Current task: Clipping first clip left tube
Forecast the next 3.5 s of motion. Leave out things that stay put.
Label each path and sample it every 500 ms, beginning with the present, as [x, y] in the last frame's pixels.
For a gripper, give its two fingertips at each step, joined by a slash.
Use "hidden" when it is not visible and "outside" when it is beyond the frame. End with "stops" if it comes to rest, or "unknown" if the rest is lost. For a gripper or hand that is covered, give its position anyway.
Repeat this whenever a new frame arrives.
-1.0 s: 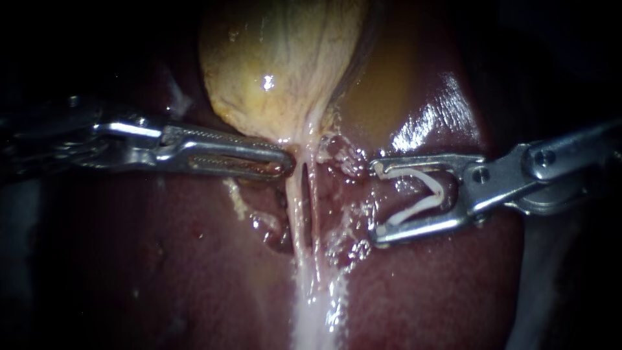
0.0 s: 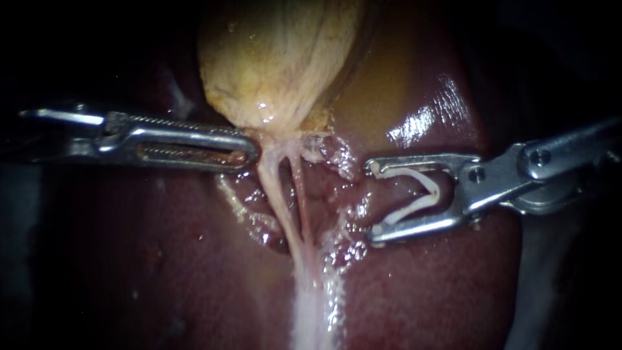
white surgical clip: [411, 194] [365, 216] [329, 231] [304, 250] [290, 262] stops
right gripper: [366, 167]/[368, 237] [323, 188]/[322, 257] [291, 205]/[288, 270] [269, 227]/[265, 290] [253, 243]/[253, 304] [248, 247]/[249, 299] [248, 254]/[248, 284] [248, 261]/[247, 273]

